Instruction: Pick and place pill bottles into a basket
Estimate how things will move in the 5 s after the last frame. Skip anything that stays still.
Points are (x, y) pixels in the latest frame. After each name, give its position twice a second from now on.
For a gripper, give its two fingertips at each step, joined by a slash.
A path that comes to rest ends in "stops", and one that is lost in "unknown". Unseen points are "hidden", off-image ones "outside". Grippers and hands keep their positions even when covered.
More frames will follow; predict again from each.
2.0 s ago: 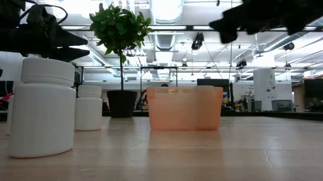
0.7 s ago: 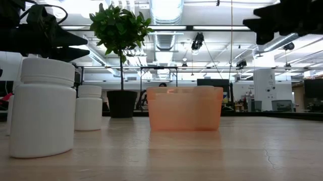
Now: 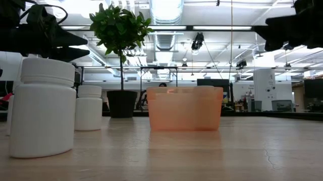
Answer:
robot's left gripper: (88, 53)/(87, 46) (88, 53)/(87, 46) (88, 53)/(87, 46) (89, 51)/(87, 43) (89, 34)/(88, 25) outside outside outside outside outside outside
robot's right gripper: (264, 22)/(254, 29) (264, 40)/(253, 43) (264, 45)/(253, 46) stops

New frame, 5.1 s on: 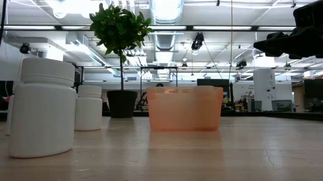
white pill bottle: (23, 108) (23, 108) (23, 108) (23, 108) (23, 108) (23, 108) (23, 108) (23, 108) (23, 108) (25, 108) (52, 87)
robot's left gripper: outside (56, 16)/(21, 3) (46, 60)/(2, 53) (51, 74)/(8, 70) (47, 97)/(2, 98) (48, 89)/(3, 88) (55, 88)/(14, 86) (54, 89)/(12, 87) (53, 90)/(12, 88) (46, 90)/(22, 88) (46, 76)/(22, 73)

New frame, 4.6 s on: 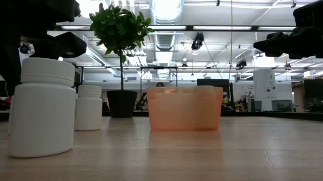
white pill bottle: (25, 108) (59, 82) (93, 56) (131, 59) (157, 76) (161, 88) (165, 98) (166, 103) (167, 108) hidden hidden
robot's left gripper: (45, 90)/(23, 88) (48, 66)/(24, 60) (89, 37)/(73, 29) (143, 40)/(137, 35) (166, 61)/(163, 62) (166, 72)/(164, 72) (167, 82)/(165, 83) (165, 87)/(163, 89) (165, 91)/(163, 92) (165, 90)/(163, 93) (168, 84)/(167, 85)

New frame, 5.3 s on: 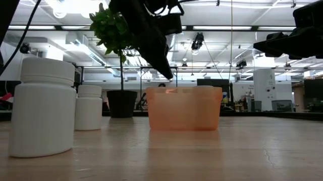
white pill bottle: (88, 108) (88, 108) (88, 108) (88, 108) (88, 108) (88, 108) (88, 108) (92, 105) (106, 89) (142, 48) (159, 75)
robot's left gripper: (171, 76)/(170, 77) (170, 64)/(167, 62) (143, 56)/(131, 51) (105, 63)/(91, 58) (100, 73)/(85, 71) (104, 78)/(84, 76) (100, 95)/(81, 96) (99, 97)/(83, 97) (110, 81)/(101, 80) (145, 34)/(139, 30) (159, 63)/(156, 63)

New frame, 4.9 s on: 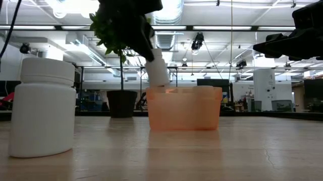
white pill bottle: (157, 71) (168, 100) (168, 107) hidden hidden hidden hidden hidden hidden hidden hidden
robot's left gripper: (156, 60)/(153, 59) (167, 86)/(164, 88) (167, 92)/(164, 94) (167, 89)/(163, 92) (169, 71)/(165, 71) (149, 52)/(126, 41) (105, 51)/(63, 32) (84, 49)/(28, 29) (81, 58)/(25, 41) (78, 71)/(21, 59) (75, 87)/(18, 80)

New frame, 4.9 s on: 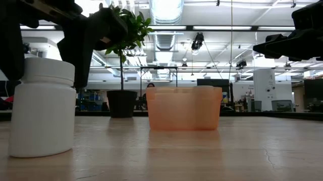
white pill bottle: (43, 108) (43, 108) (101, 79) (126, 79) (150, 79) (162, 85) (165, 95) (168, 106) hidden hidden hidden
robot's left gripper: (76, 86)/(19, 78) (69, 87)/(27, 82) (114, 64)/(92, 60) (165, 47)/(157, 44) (164, 59)/(159, 59) (166, 70)/(161, 70) (167, 75)/(163, 75) (168, 99)/(163, 100) (177, 91)/(170, 92) (199, 64)/(197, 61) (207, 59)/(208, 55)

